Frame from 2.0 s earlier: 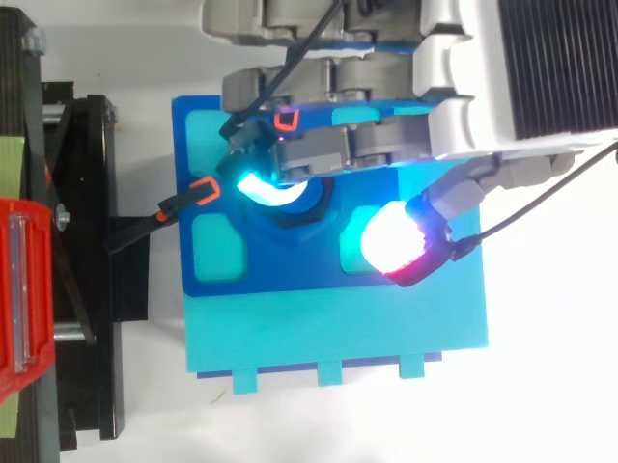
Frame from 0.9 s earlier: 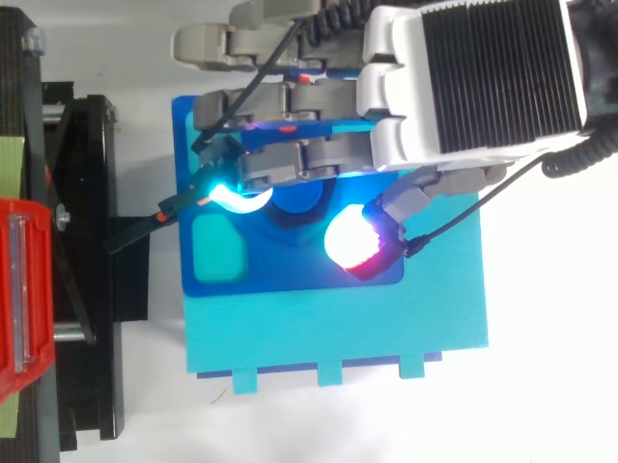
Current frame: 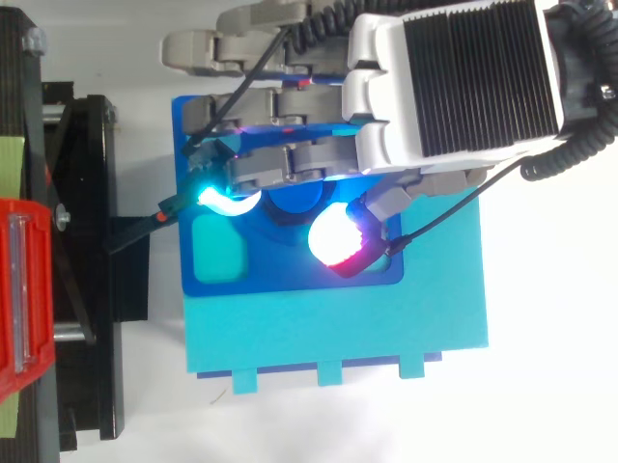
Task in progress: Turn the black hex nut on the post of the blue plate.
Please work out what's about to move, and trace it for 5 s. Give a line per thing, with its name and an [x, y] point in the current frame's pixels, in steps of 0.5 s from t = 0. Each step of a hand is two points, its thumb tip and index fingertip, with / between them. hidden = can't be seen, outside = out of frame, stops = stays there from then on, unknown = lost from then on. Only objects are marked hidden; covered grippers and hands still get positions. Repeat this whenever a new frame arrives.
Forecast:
five-fingered robot hand: [328, 243]/[227, 203] [331, 243]/[229, 201] [333, 245]/[230, 201] [334, 245]/[231, 201] [336, 243]/[234, 199] [336, 241]/[236, 197] [333, 241]/[233, 196] [331, 242]/[231, 196] [333, 241]/[233, 195] [335, 238]/[236, 192] [335, 236]/[236, 187]

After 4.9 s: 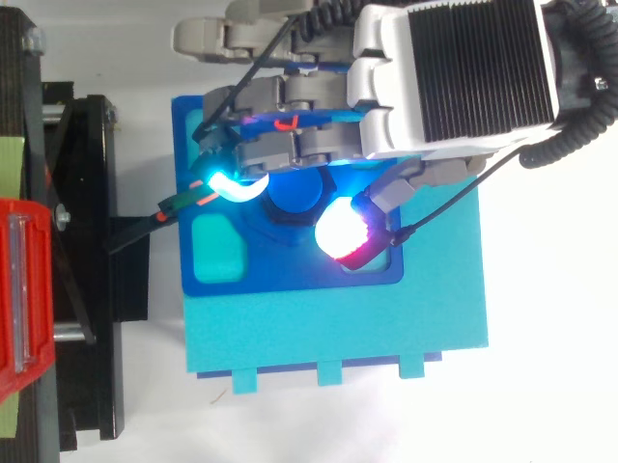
five-fingered robot hand: [334, 236]/[236, 189] [337, 232]/[237, 181] [339, 228]/[239, 173] [342, 228]/[241, 172] [343, 226]/[243, 170] [344, 221]/[246, 165] [347, 216]/[247, 145] [352, 217]/[249, 141] [357, 219]/[245, 144] [360, 228]/[247, 146] [363, 234]/[254, 140]

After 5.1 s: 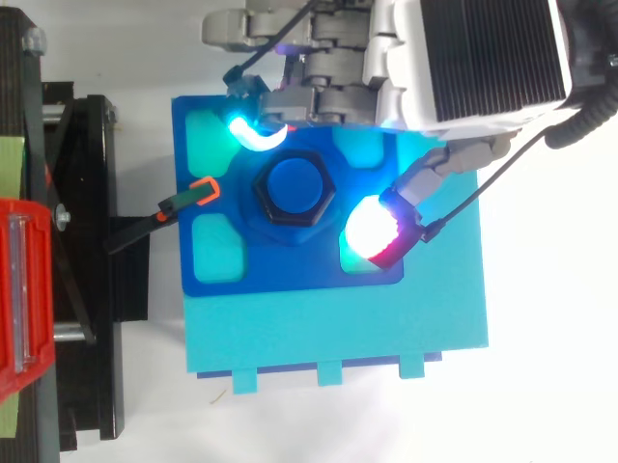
five-fingered robot hand: [364, 234]/[256, 138] [375, 233]/[265, 131] [379, 234]/[269, 135] [358, 257]/[239, 150] [346, 276]/[226, 171] [346, 287]/[230, 187] [338, 287]/[222, 189] [342, 283]/[228, 186] [346, 280]/[234, 184] [350, 274]/[236, 177] [359, 268]/[240, 172]

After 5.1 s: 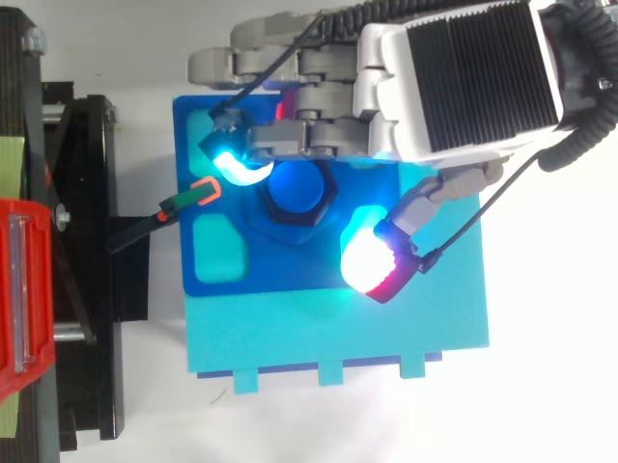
five-fingered robot hand: [361, 267]/[241, 172] [375, 256]/[250, 158] [383, 251]/[259, 152] [382, 251]/[258, 146] [380, 252]/[254, 140] [357, 283]/[228, 171] [354, 312]/[227, 201] [355, 327]/[227, 210] [351, 333]/[219, 211] [352, 328]/[216, 207] [351, 321]/[210, 207]

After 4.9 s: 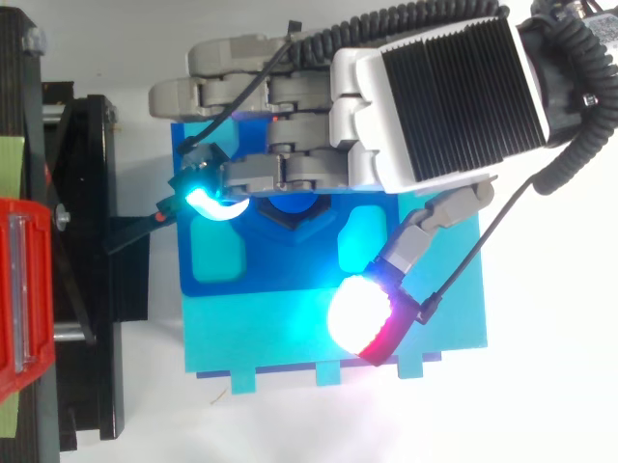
five-fingered robot hand: [351, 323]/[214, 206] [350, 313]/[193, 208] [351, 305]/[192, 203] [357, 300]/[204, 199] [359, 298]/[210, 200] [359, 296]/[213, 200] [361, 293]/[217, 199] [367, 286]/[224, 194] [368, 280]/[228, 192] [367, 275]/[229, 192] [367, 271]/[231, 192]

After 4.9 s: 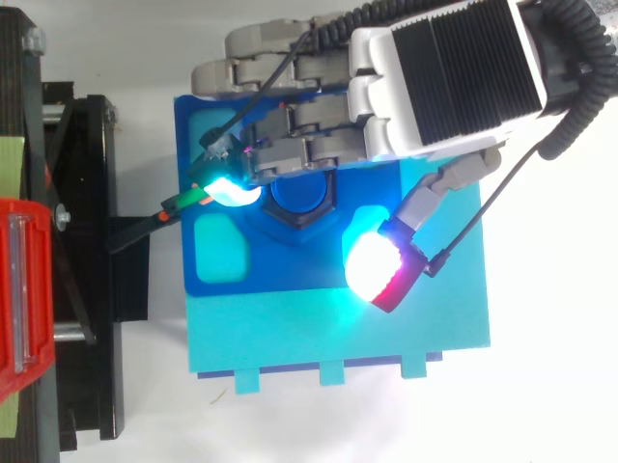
five-fingered robot hand: [367, 273]/[231, 193] [365, 261]/[234, 187] [367, 258]/[235, 183] [370, 253]/[238, 178] [371, 253]/[238, 178] [371, 253]/[238, 178] [368, 249]/[238, 179] [354, 226]/[238, 179] [350, 219]/[238, 179] stops

